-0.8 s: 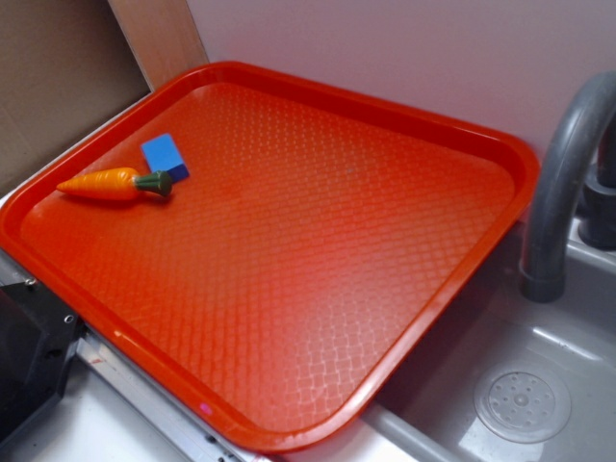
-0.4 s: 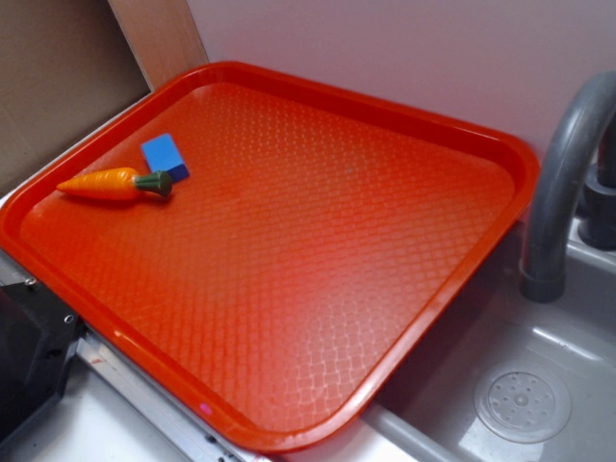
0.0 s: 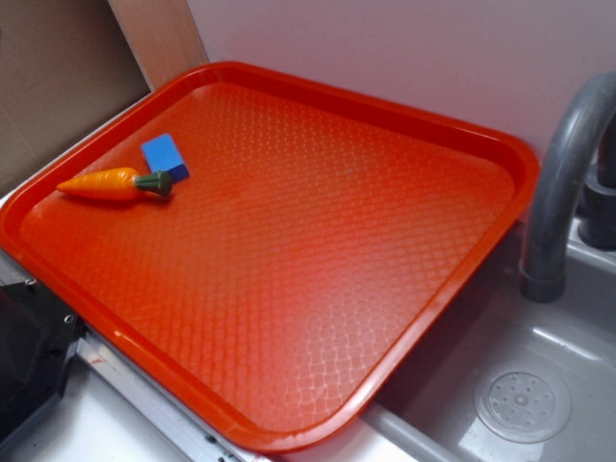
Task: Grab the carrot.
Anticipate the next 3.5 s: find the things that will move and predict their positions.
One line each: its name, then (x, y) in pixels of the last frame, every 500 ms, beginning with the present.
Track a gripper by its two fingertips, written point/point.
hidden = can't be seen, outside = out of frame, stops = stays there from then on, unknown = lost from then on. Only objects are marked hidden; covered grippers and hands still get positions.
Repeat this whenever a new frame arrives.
orange toy carrot: (115, 184) (115, 184) (115, 184) (117, 186) (119, 186) (120, 182) (121, 181) (112, 164)
robot's right gripper: outside (50, 68)/(45, 115) (94, 121)/(90, 165) (116, 166)/(103, 211) (121, 170)/(111, 210) (121, 173)/(113, 208) (122, 169)/(114, 203) (101, 128)/(98, 166)

